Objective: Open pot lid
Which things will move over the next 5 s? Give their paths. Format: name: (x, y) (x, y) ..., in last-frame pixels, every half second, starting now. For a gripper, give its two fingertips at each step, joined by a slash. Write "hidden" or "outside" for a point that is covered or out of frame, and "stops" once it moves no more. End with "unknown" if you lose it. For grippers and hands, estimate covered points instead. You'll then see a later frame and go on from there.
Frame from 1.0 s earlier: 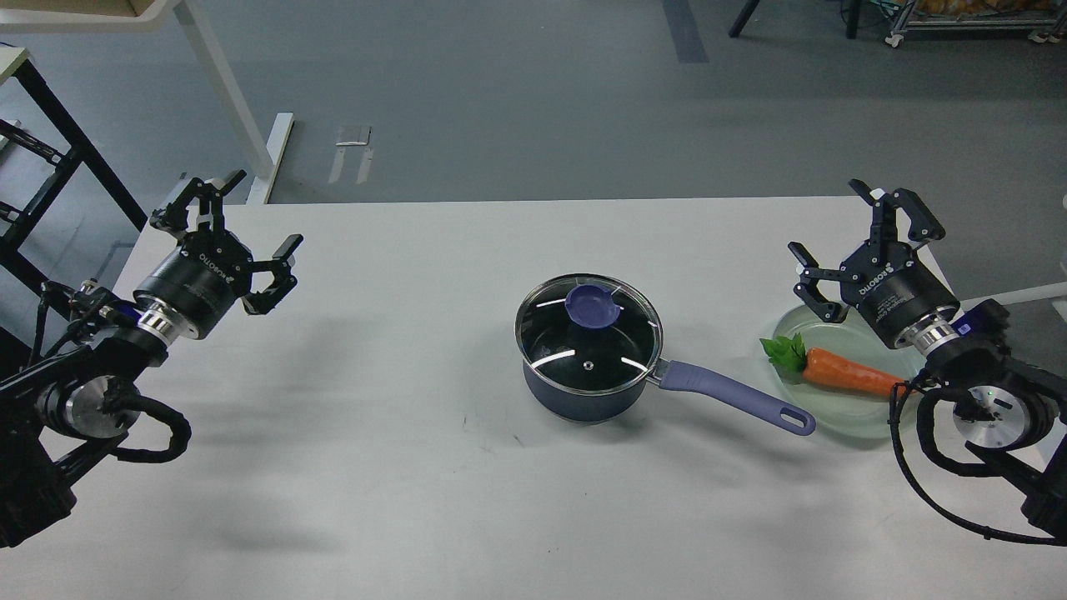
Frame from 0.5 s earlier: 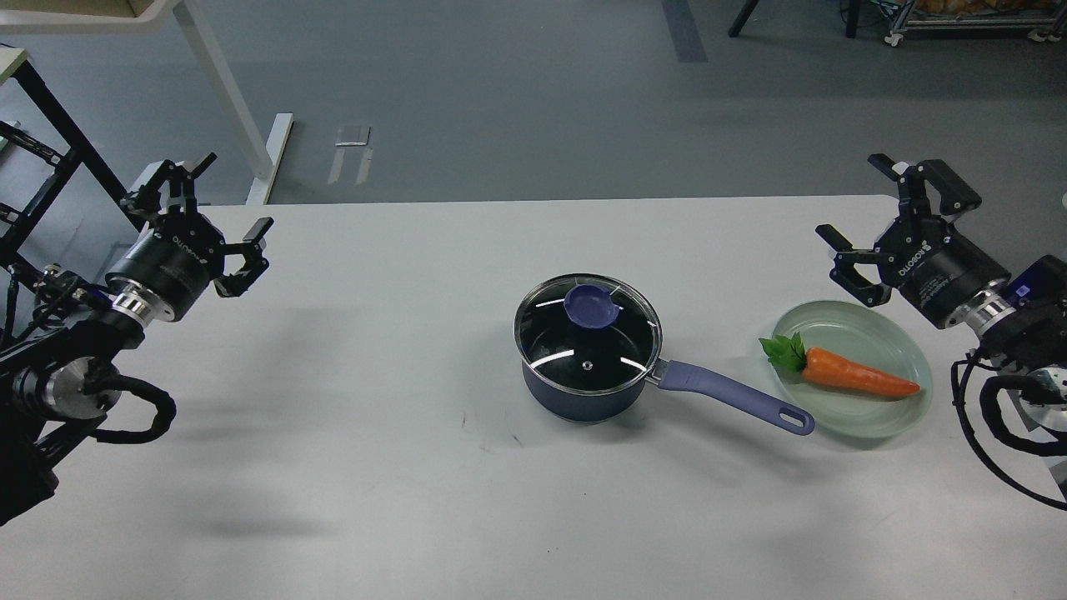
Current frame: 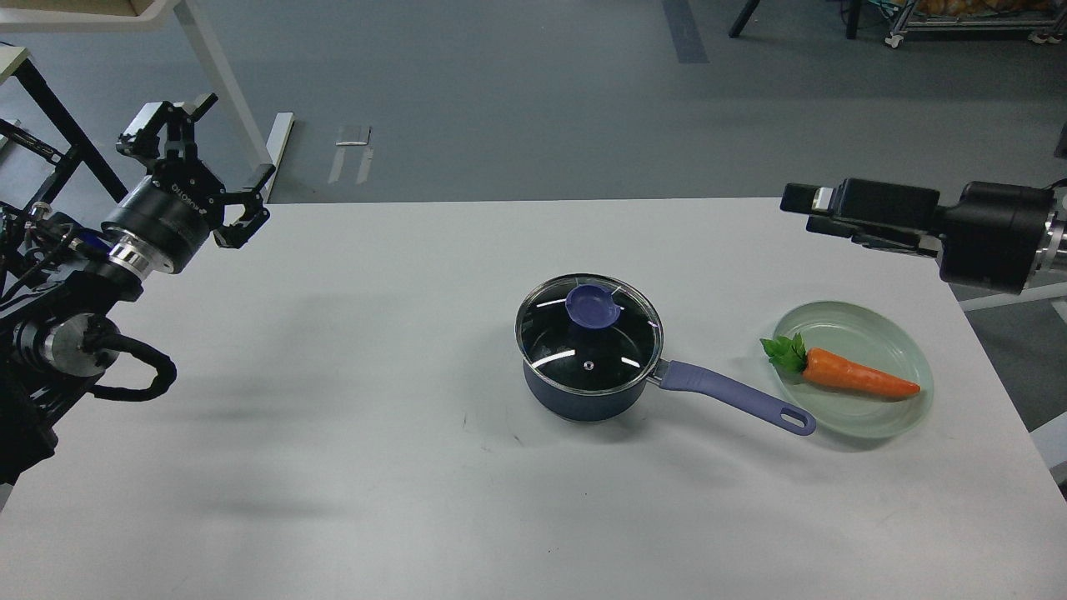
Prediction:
glass pot lid with blue knob: (589, 333) (589, 333) (589, 333) (589, 333) (590, 332) (590, 331) (590, 330) (590, 330) (592, 330) (552, 302) (483, 257)
robot's left gripper: (213, 100)/(266, 164) (239, 96)/(290, 162) (248, 91)/(299, 159) (303, 100)/(335, 168) (447, 174)/(433, 211) (565, 272)/(528, 225) (639, 326)/(611, 260) (627, 333)/(599, 269) (615, 336)/(587, 278) (621, 320)/(609, 297) (476, 241)/(462, 217)
robot's right gripper: (791, 189)/(812, 215) (745, 413)/(778, 365) (727, 433)/(754, 386) (737, 429)/(750, 404) (735, 416)/(745, 397) (732, 415)/(742, 396) (734, 416)/(743, 397) (734, 417)/(744, 398) (733, 420)/(743, 400) (734, 420)/(744, 401) (742, 417)/(753, 397)

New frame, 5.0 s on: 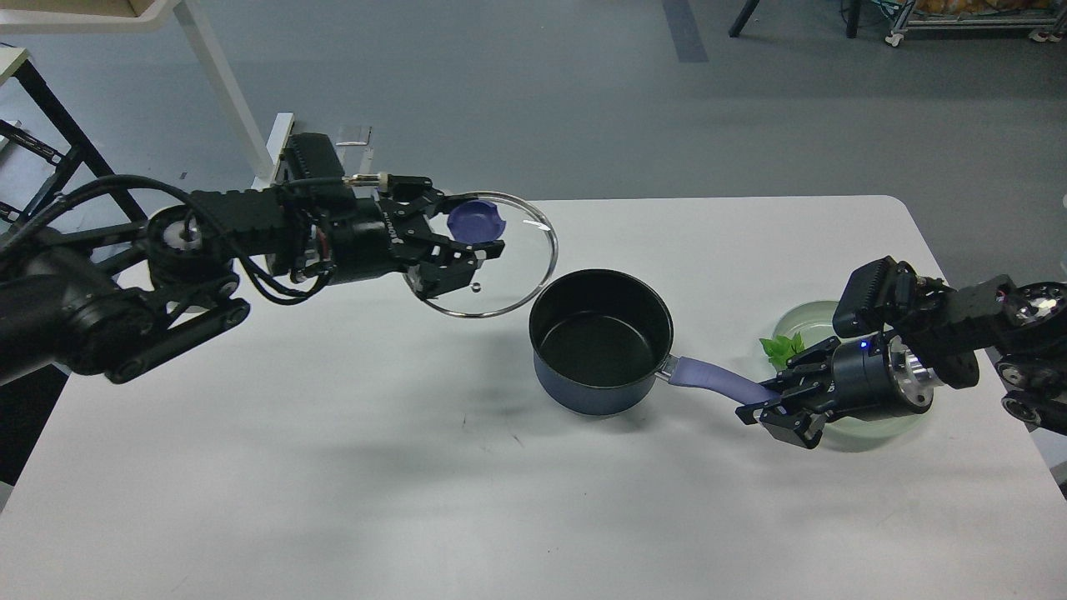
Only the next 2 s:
glass pot lid with blue knob: (480, 255) (309, 349) (260, 393) stops
robot's left gripper: (465, 242)/(451, 218) (316, 340)/(298, 320) (274, 387)/(246, 360) (277, 384)/(231, 345) (259, 183)/(238, 225)
robot's right gripper: (742, 417)/(753, 397) (742, 416)/(753, 396) (740, 416)/(751, 396) (740, 414)/(751, 394) (736, 420)/(765, 369)

